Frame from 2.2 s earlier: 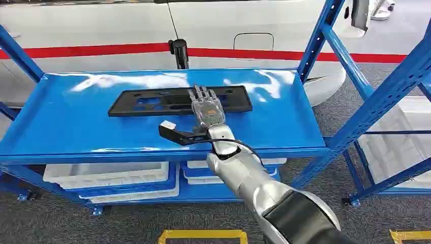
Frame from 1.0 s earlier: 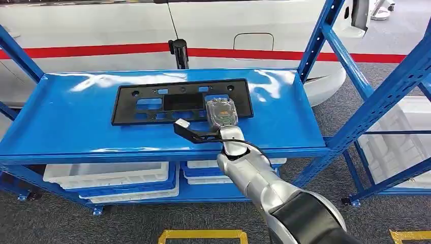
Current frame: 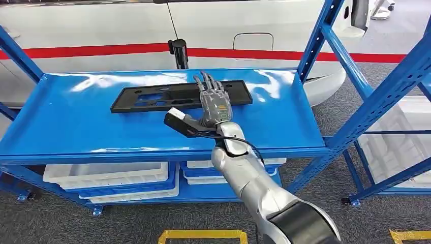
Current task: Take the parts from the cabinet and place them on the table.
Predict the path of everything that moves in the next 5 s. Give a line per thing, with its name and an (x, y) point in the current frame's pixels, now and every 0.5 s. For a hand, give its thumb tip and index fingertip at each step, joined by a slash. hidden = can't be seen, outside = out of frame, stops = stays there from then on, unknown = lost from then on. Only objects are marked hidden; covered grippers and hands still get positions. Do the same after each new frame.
black license plate bracket: (182, 96) (183, 98) (173, 104) (159, 111) (162, 118) (158, 119) (175, 118) (180, 118) (185, 118) stops
right robot hand: (194, 117)/(196, 76) (178, 118)/(179, 74) (168, 120)/(169, 75) (165, 123)/(165, 78) (163, 125)/(162, 82) (160, 131)/(157, 87) (157, 150)/(149, 110) (162, 154)/(152, 119) (166, 152)/(153, 121) (176, 139)/(165, 113) (189, 132)/(181, 113)

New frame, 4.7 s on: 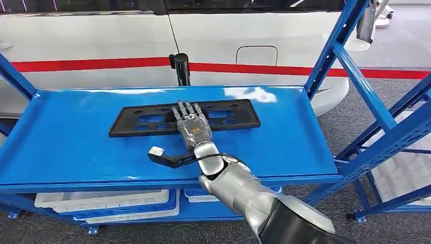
black license plate bracket: (185, 118) (188, 120) (169, 119) (151, 103) (143, 80) (141, 59) (201, 59) (207, 66) (222, 69) (220, 72) (215, 78)
right robot hand: (182, 132)/(173, 108) (193, 132)/(187, 117) (187, 131)/(178, 119) (187, 126)/(180, 108) (200, 118)/(200, 91) (209, 111)/(213, 79) (232, 122)/(238, 97) (240, 131)/(248, 106) (250, 134)/(257, 112) (251, 136)/(256, 114) (251, 140)/(255, 119)

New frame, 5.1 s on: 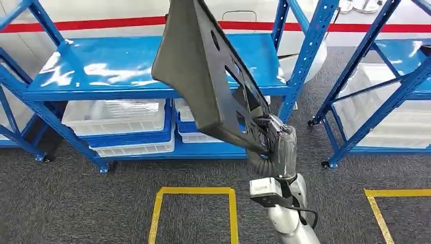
black license plate bracket: (214, 78) (208, 77) (210, 72) (218, 70) (247, 69) (261, 70) (263, 70) (243, 71) (247, 80) (250, 88) (248, 91)
right robot hand: (251, 140)/(255, 119) (251, 140)/(254, 117) (251, 137)/(256, 112) (256, 135)/(262, 110) (268, 135)/(283, 116) (269, 137)/(286, 118) (270, 137)/(285, 117) (268, 136)/(276, 114) (270, 143)/(279, 121) (272, 149)/(281, 128) (272, 151)/(280, 130)

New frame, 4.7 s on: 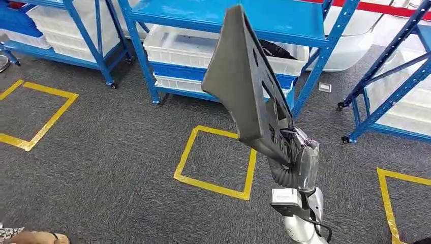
black license plate bracket: (252, 92) (245, 90) (238, 88) (232, 84) (228, 81) (234, 84) (248, 91) (245, 98) (242, 94) (247, 94) (242, 90)
right robot hand: (273, 152)/(282, 131) (270, 151)/(278, 129) (267, 149)/(274, 127) (263, 145)/(270, 123) (262, 142)/(268, 121) (268, 146)/(273, 125) (277, 151)/(283, 129) (279, 154)/(285, 132) (275, 152)/(279, 129) (277, 154)/(281, 131) (273, 150)/(277, 127)
human hand on the right: outside outside (21, 119)/(14, 130) (35, 112)/(27, 121) (63, 97)/(55, 105) (97, 84)/(89, 91) (123, 76)/(114, 83) (157, 70)/(148, 76) (181, 67)/(172, 72) (204, 63)/(197, 68) outside
human hand on the left: outside outside outside outside outside outside outside outside (36, 1)/(40, 4) (74, 0)/(78, 2) outside

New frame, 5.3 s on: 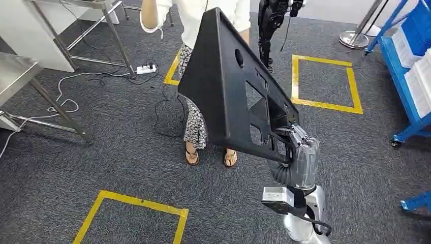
black license plate bracket: (238, 96) (236, 94) (236, 100) (239, 100) (243, 100) (244, 101) (240, 103) (240, 101) (241, 102) (276, 94) (319, 84)
right robot hand: (273, 152)/(276, 129) (272, 154)/(275, 131) (275, 156)/(277, 133) (276, 158)/(278, 135) (276, 159)/(279, 136) (277, 160)/(281, 137) (279, 161)/(281, 137) (278, 159)/(281, 135) (280, 155)/(283, 130) (306, 143)/(309, 119) (337, 129)/(342, 107)
human hand on the right: outside (276, 79)/(267, 80) (317, 94)/(305, 94) (350, 114)/(337, 112) (383, 135)/(368, 131) (378, 176)/(366, 169) (327, 233)/(323, 224) outside outside outside outside
human hand on the left: outside outside outside outside outside (370, 3)/(375, 8) (428, 9)/(430, 20) outside outside outside outside

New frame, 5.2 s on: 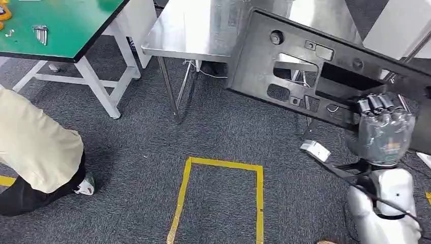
black license plate bracket: (337, 80) (393, 48) (352, 48) (342, 50) (358, 52) (370, 47) (383, 46) (390, 46) (391, 44) (388, 43) (380, 44)
right robot hand: (350, 123)/(355, 102) (407, 96)/(413, 73) (363, 93)/(365, 69) (355, 94)/(357, 69) (368, 98)/(370, 73) (381, 95)/(387, 71) (390, 96)/(400, 74) (396, 94)/(406, 71) (396, 91)/(405, 68) (392, 89)/(400, 67) (383, 88)/(391, 66)

